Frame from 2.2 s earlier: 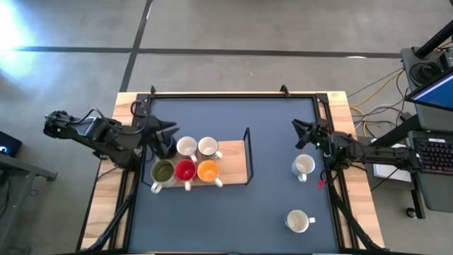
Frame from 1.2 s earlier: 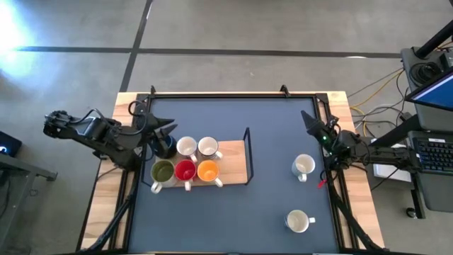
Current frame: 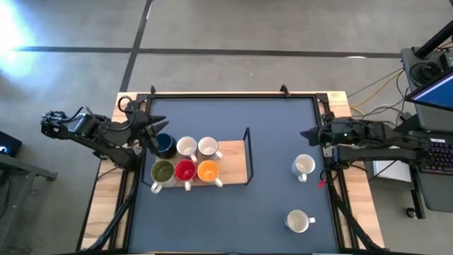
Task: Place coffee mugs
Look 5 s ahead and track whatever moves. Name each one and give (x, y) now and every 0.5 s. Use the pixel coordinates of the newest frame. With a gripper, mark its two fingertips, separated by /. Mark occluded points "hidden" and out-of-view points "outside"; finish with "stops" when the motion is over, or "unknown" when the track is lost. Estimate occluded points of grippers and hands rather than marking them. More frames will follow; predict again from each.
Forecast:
white mug: (303, 166) (303, 166) (303, 166) (303, 166) (302, 166) (286, 150) (265, 136) (252, 124) (241, 119) (235, 122) (234, 122)
robot's left gripper: (166, 117)/(168, 121) (167, 123)/(169, 126) (166, 123)/(167, 127) (164, 122)/(166, 126) (164, 122)/(166, 126) (164, 122)/(166, 126) (164, 125)/(165, 129) (161, 132)/(162, 135) (157, 130)/(158, 133) stops
robot's right gripper: (297, 133)/(299, 133) (300, 151)/(305, 151) (299, 154)/(302, 152) (301, 157)/(304, 154) (301, 158)/(302, 157) (289, 146)/(290, 146) (271, 134)/(271, 134) (259, 121)/(259, 121) (247, 114)/(247, 114) (239, 118)/(240, 118) (239, 115)/(241, 114)

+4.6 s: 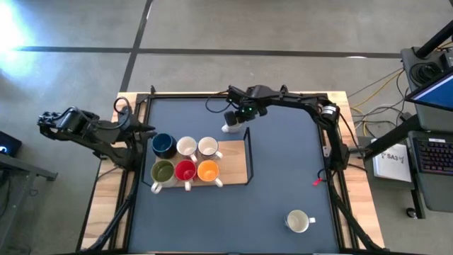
white mug: (298, 221) (298, 221) (298, 221) (298, 221) (298, 221) (297, 221) (290, 222) (268, 217) (253, 210) (244, 204) (241, 201)
robot's left gripper: (156, 129)/(157, 133) (156, 130)/(157, 133) (156, 130)/(157, 134) (157, 132)/(158, 136) (159, 141)/(159, 145) stops
robot's right gripper: (238, 119)/(240, 118) (239, 114)/(242, 113) (259, 135)/(261, 134) (281, 183)/(285, 178) (302, 216)/(303, 209) (299, 216)/(299, 209) (290, 221)/(290, 221) (269, 212)/(269, 212) (248, 205)/(248, 205) (244, 198)/(244, 198) (243, 197)/(244, 195)

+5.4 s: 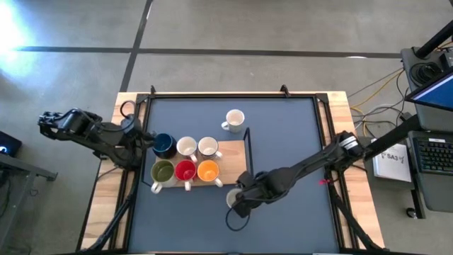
robot's left gripper: (157, 140)/(158, 143) (165, 142)/(166, 145) (179, 147)/(179, 151) (196, 141)/(197, 145) (220, 139)/(221, 144) (225, 138)/(226, 142) (226, 136)/(227, 140) (228, 125)/(229, 129) (232, 126)/(232, 130) (233, 119)/(233, 127) (232, 121)/(233, 129)
robot's right gripper: (242, 199)/(245, 196) (257, 181)/(260, 177) (267, 176)/(269, 173) (271, 179)/(272, 176) (281, 179)/(281, 177) stops

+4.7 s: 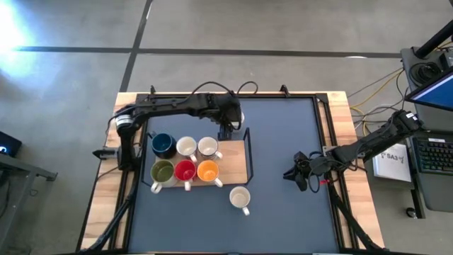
white mug: (234, 121) (234, 121) (234, 121) (233, 121) (233, 129) (232, 137) (231, 145) stops
robot's left gripper: (234, 119)/(234, 127) (232, 120)/(233, 126) (233, 124)/(233, 124) (229, 126)/(229, 126) (225, 135)/(225, 135) (223, 142)/(223, 142) (224, 148)/(224, 149) stops

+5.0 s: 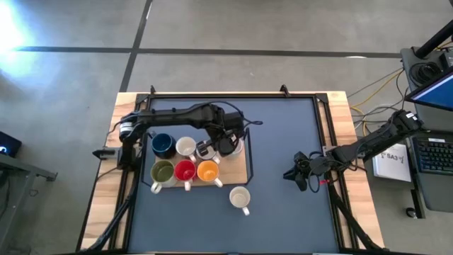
robot's left gripper: (225, 149)/(224, 149) (226, 152)/(225, 153) (228, 170)/(227, 171) (225, 186)/(224, 187) (226, 200)/(223, 202) (236, 206)/(233, 209) (236, 200)/(234, 204) (232, 200)/(230, 204) (229, 204)/(229, 204) (234, 201)/(232, 205) (235, 201)/(233, 205)

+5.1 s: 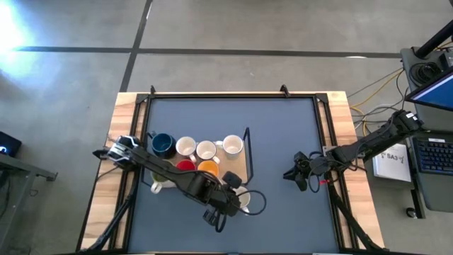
white mug: (240, 198) (240, 198) (240, 197) (239, 195) (239, 190) (238, 185) (236, 178) (235, 173) stops
robot's left gripper: (235, 201)/(232, 205) (235, 201)/(232, 205) (235, 203)/(233, 205) (234, 204)/(234, 204) (233, 198)/(233, 198) (233, 193)/(233, 193) (231, 184)/(231, 184) (232, 179)/(232, 180) (232, 178)/(231, 179) (229, 175)/(229, 176) (212, 166)/(212, 168)

